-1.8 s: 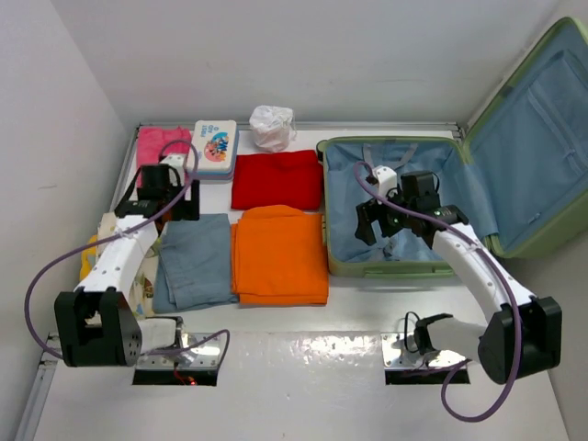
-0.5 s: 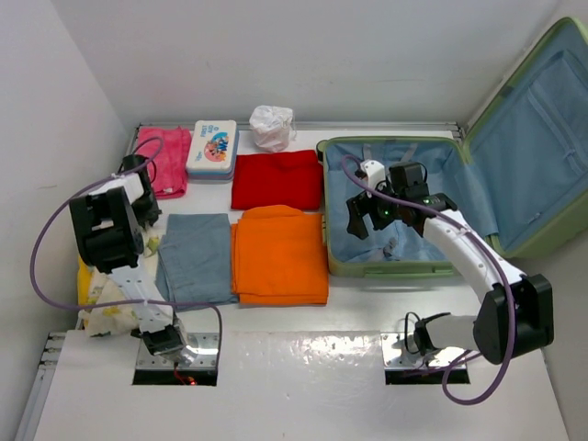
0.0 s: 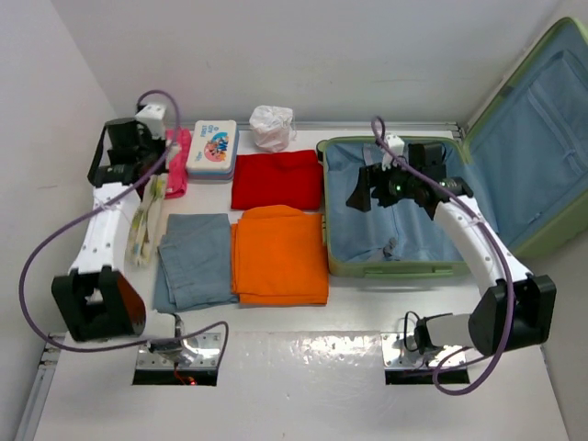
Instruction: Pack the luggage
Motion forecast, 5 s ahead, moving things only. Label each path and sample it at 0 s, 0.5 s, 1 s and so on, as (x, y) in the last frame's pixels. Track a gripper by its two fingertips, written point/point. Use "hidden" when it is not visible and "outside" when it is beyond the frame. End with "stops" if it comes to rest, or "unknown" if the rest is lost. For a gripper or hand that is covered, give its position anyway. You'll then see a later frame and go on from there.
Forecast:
cream and yellow patterned garment: (136, 211) (206, 205) (237, 205) (244, 205) (301, 170) (358, 162) (381, 185) (386, 189) stops
folded grey-blue garment: (195, 262) (195, 262) (195, 262) (195, 262) (195, 262) (195, 262) (195, 262) (195, 262) (195, 262) (192, 256) (189, 244)
robot's left gripper: (163, 156)/(163, 156) (257, 194)/(257, 194) (274, 187)/(274, 187) (285, 195)/(285, 195) (254, 168)/(271, 182) (240, 160)/(260, 175) (240, 168)/(260, 182) (225, 169)/(246, 180) (185, 200)/(211, 202) (196, 225)/(200, 225) (170, 205)/(191, 206)
robot's right gripper: (347, 202)/(369, 194) (320, 164)/(338, 176) (294, 179)/(308, 203) (283, 186)/(289, 200) (324, 149)/(324, 149) (409, 182)/(409, 182) (428, 190)/(428, 190) (421, 186)/(448, 193) (384, 180)/(410, 176) (368, 197)/(392, 191) (365, 196)/(390, 190)

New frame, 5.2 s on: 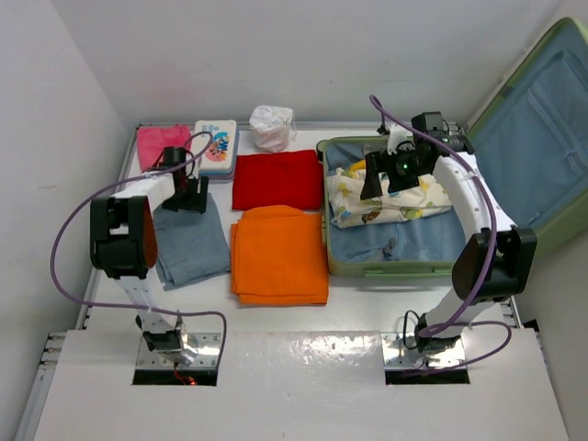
folded grey-blue garment: (188, 241) (191, 241) (190, 239) (191, 237) (192, 235) (197, 228) (245, 221) (338, 216) (395, 222) (416, 220) (427, 219)
robot's left gripper: (179, 208)/(202, 210) (198, 209)/(216, 208) (206, 204)/(206, 204) (205, 198)/(205, 198) (206, 202)/(206, 202) (198, 202)/(213, 196) (161, 178)/(181, 168) (163, 186)/(183, 177) (173, 183)/(194, 176) (181, 182)/(202, 177) (181, 187)/(204, 181)
robot's right gripper: (362, 196)/(387, 190) (325, 191)/(347, 191) (269, 189)/(288, 186) (216, 213)/(230, 204) (197, 231)/(212, 218) (207, 219)/(207, 219) (245, 187)/(245, 187) (347, 203)/(348, 204) (414, 228)/(415, 228) (434, 229)/(435, 229) (437, 226)/(455, 218)

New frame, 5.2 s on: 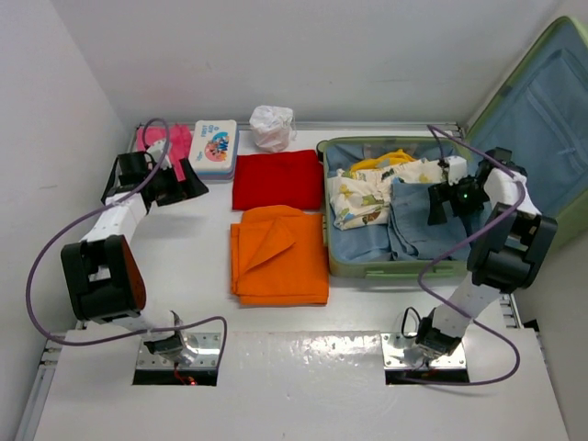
folded orange garment: (279, 256) (279, 256) (279, 254) (259, 249) (231, 243) (231, 243) (236, 240) (282, 213) (366, 171) (406, 186) (412, 187)
robot's left gripper: (183, 194)/(206, 188) (220, 238)/(243, 236) (245, 241)/(258, 238) (221, 234)/(222, 234) (195, 239)/(197, 238) (195, 239)/(197, 238) (198, 239)/(199, 238) (239, 191)/(241, 191) (339, 157)/(341, 158) (369, 180)/(370, 180) (375, 179)/(376, 179)
robot's right gripper: (431, 222)/(455, 214) (403, 190)/(426, 180) (388, 206)/(410, 199) (345, 222)/(361, 213) (271, 229)/(292, 226) (263, 232)/(282, 229) (264, 241)/(264, 241) (305, 190)/(305, 189) (409, 162)/(410, 162) (439, 179)/(440, 179) (446, 184)/(447, 184)

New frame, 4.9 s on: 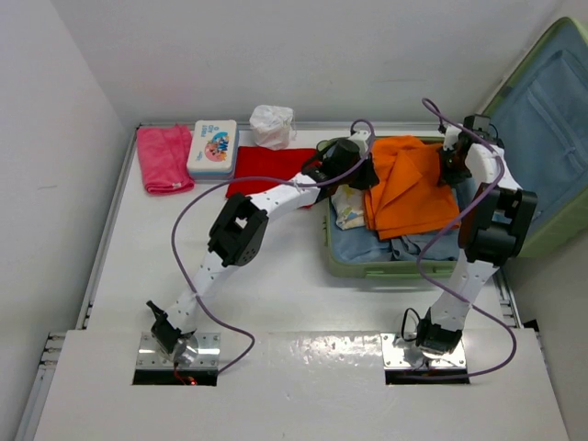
folded red garment: (275, 176) (275, 176) (275, 176) (275, 176) (272, 196) (269, 212) (266, 217) (250, 220) (242, 223) (246, 224) (317, 200)
robot's left gripper: (374, 178)/(376, 179) (359, 177)/(380, 182) (342, 158)/(365, 164) (263, 170)/(279, 173) (254, 202)/(270, 203) (227, 213)/(250, 208) (224, 211)/(244, 208) (215, 214)/(215, 214) (211, 217)/(211, 217) (219, 221)/(219, 221) (289, 183)/(289, 183)
robot's right gripper: (445, 184)/(446, 184) (457, 191)/(458, 191) (446, 172)/(471, 172) (392, 143)/(416, 139) (343, 159)/(364, 157) (298, 188)/(319, 187) (288, 204)/(310, 202) (285, 204)/(309, 203) (264, 223)/(283, 223) (270, 232)/(270, 232) (357, 167)/(357, 167)

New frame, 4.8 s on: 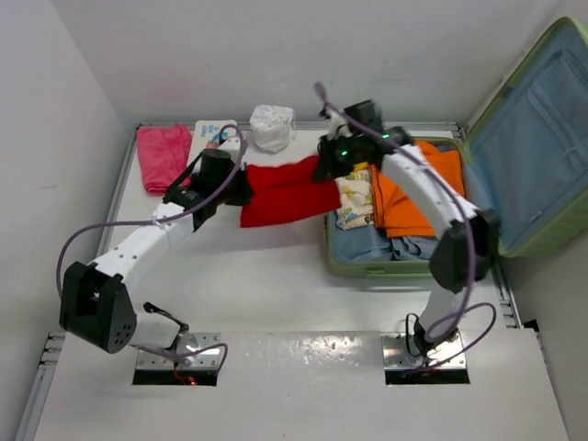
folded red garment: (288, 192) (364, 214) (381, 227) stops
pink towel: (164, 160) (164, 160) (164, 160) (164, 160) (164, 160) (165, 166) (165, 177) (198, 215) (213, 222) stops
robot's left gripper: (253, 191)/(253, 191) (338, 199)/(338, 199) (353, 228)/(353, 228) (323, 187)/(344, 199) (181, 139)/(202, 135) (166, 166)/(170, 165) (173, 197)/(173, 197) (225, 224)/(225, 224) (267, 176)/(280, 174) (159, 192)/(180, 187) (164, 222)/(183, 219)
robot's right gripper: (315, 178)/(315, 178) (402, 202)/(402, 202) (412, 219)/(412, 219) (391, 231)/(408, 224) (397, 188)/(426, 180) (388, 191)/(416, 184) (383, 192)/(410, 187) (377, 188)/(404, 183) (348, 195)/(370, 192) (271, 234)/(296, 234) (248, 223)/(272, 228)

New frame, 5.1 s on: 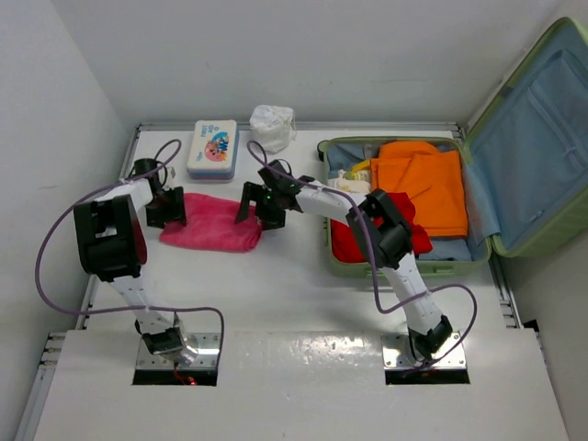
pink towel: (214, 222) (237, 224) (295, 199) (369, 205) (409, 222) stops
white drawstring bag: (272, 128) (272, 128) (272, 128) (272, 128) (272, 128) (272, 128) (272, 128) (274, 126) (289, 119) (358, 138) (358, 176)
robot's left gripper: (167, 226)/(185, 223) (207, 221)/(207, 221) (254, 183)/(254, 183) (346, 198)/(346, 198) (373, 225)/(373, 225) (342, 198)/(362, 212) (274, 97)/(298, 103) (270, 127)/(270, 127) (273, 115)/(273, 115) (350, 113)/(350, 113) (363, 167)/(363, 167)
robot's right gripper: (238, 222)/(262, 227) (256, 229)/(256, 229) (321, 177)/(321, 177) (409, 202)/(409, 202) (457, 225)/(457, 225) (445, 232)/(462, 228) (430, 189)/(451, 184) (423, 201)/(442, 198) (419, 200)/(436, 197) (424, 202)/(442, 199) (433, 202)/(451, 201)

